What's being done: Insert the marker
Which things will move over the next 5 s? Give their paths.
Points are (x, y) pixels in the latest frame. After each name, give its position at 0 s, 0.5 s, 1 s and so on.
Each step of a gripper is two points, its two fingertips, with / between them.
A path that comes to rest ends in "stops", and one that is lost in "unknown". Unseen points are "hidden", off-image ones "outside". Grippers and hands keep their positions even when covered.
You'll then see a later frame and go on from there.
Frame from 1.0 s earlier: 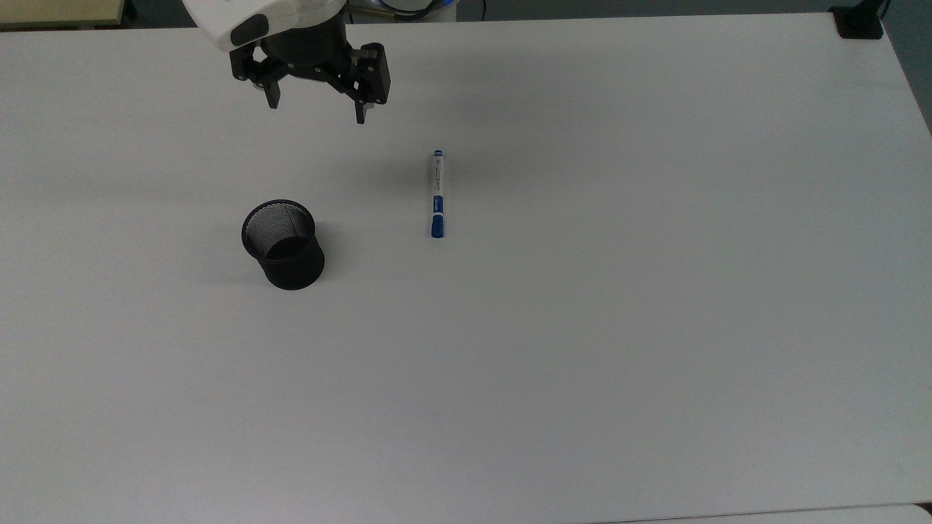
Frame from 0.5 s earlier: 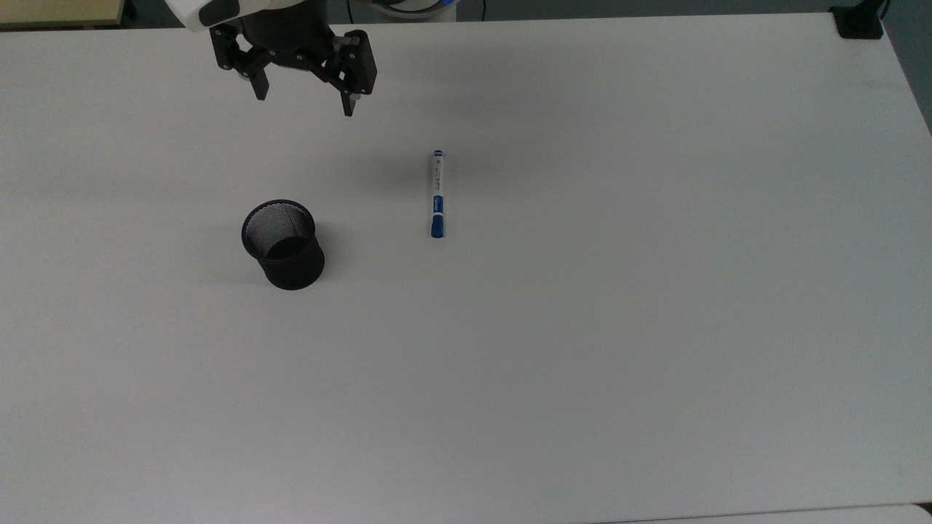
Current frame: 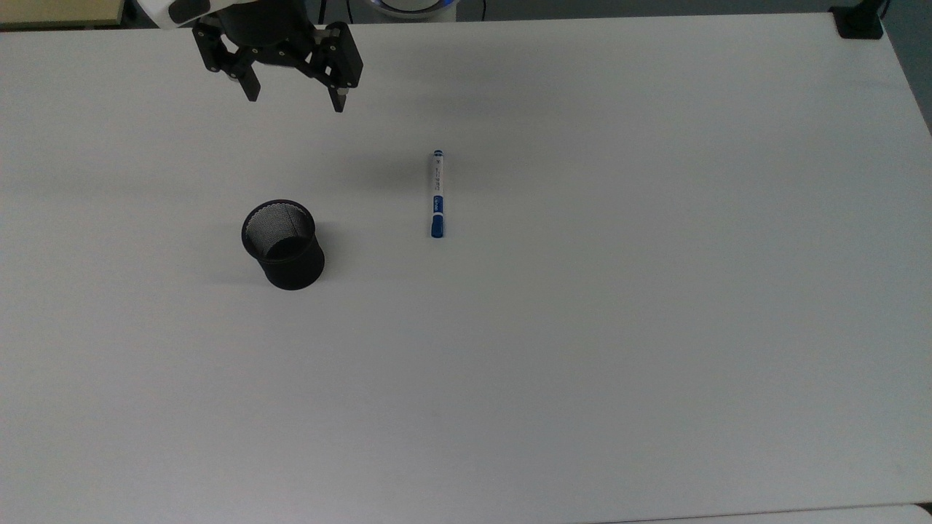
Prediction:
blue and white marker: (437, 194) (437, 194) (437, 194) (437, 194) (437, 194) (437, 194) (440, 194) (418, 188) (364, 173) (255, 215) (226, 244)
gripper: (258, 96)/(335, 104) (244, 99)/(322, 104) (299, 133)/(374, 130) (393, 170)/(450, 161) (406, 202)/(447, 195) (418, 214)/(453, 207) (433, 223)/(447, 220) (435, 225)/(445, 223) (361, 201)/(375, 200) (232, 225)/(247, 226) (210, 254)/(224, 256)

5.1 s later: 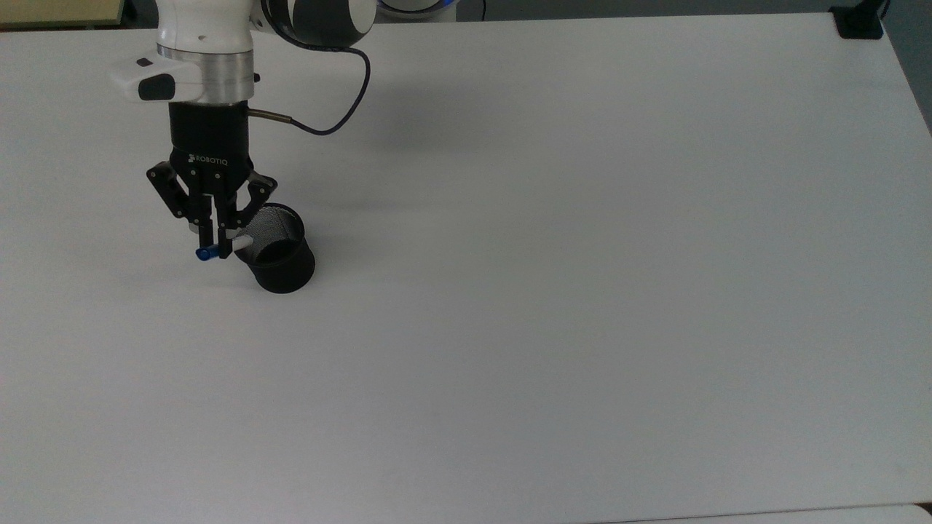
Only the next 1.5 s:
blue and white marker: (224, 247) (245, 252) (265, 252) (271, 252)
gripper: (211, 254)/(224, 256) (227, 253)/(243, 255) (245, 223)/(298, 226) (272, 92)/(349, 83)

